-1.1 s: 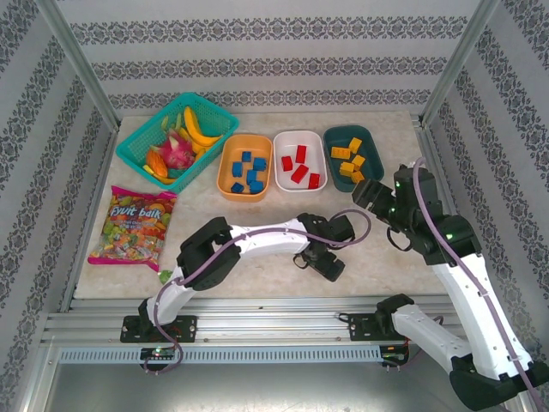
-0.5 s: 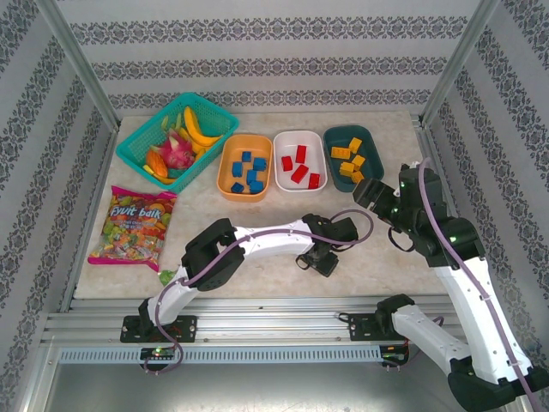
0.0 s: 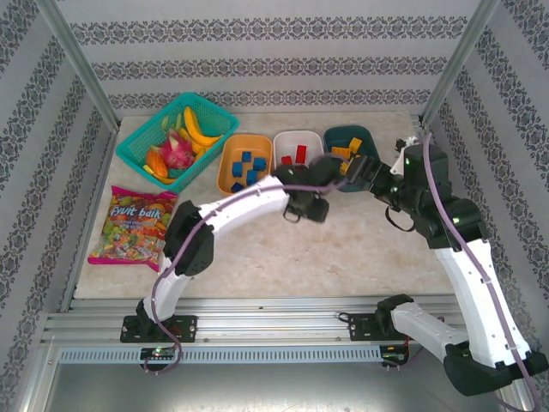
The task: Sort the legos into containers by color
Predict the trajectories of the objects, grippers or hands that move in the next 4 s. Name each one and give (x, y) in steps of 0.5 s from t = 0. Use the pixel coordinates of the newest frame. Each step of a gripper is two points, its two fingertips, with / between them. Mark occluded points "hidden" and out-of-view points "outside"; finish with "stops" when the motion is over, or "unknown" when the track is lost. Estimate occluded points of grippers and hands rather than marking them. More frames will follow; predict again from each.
robot's left gripper: (304, 212)/(318, 217) (293, 150)/(308, 150) (302, 154)/(313, 153) (306, 157)/(319, 155) (304, 161)/(320, 158) (290, 143)/(311, 138) (208, 209)/(240, 204) (141, 217)/(175, 212) (153, 203)/(183, 201)
robot's right gripper: (353, 168)/(376, 180) (321, 153)/(337, 168) (324, 155)/(339, 170) (325, 158)/(341, 173) (335, 162)/(350, 178) (338, 163)/(356, 176) (339, 186)/(367, 194) (358, 198)/(390, 203) (354, 191)/(384, 192)

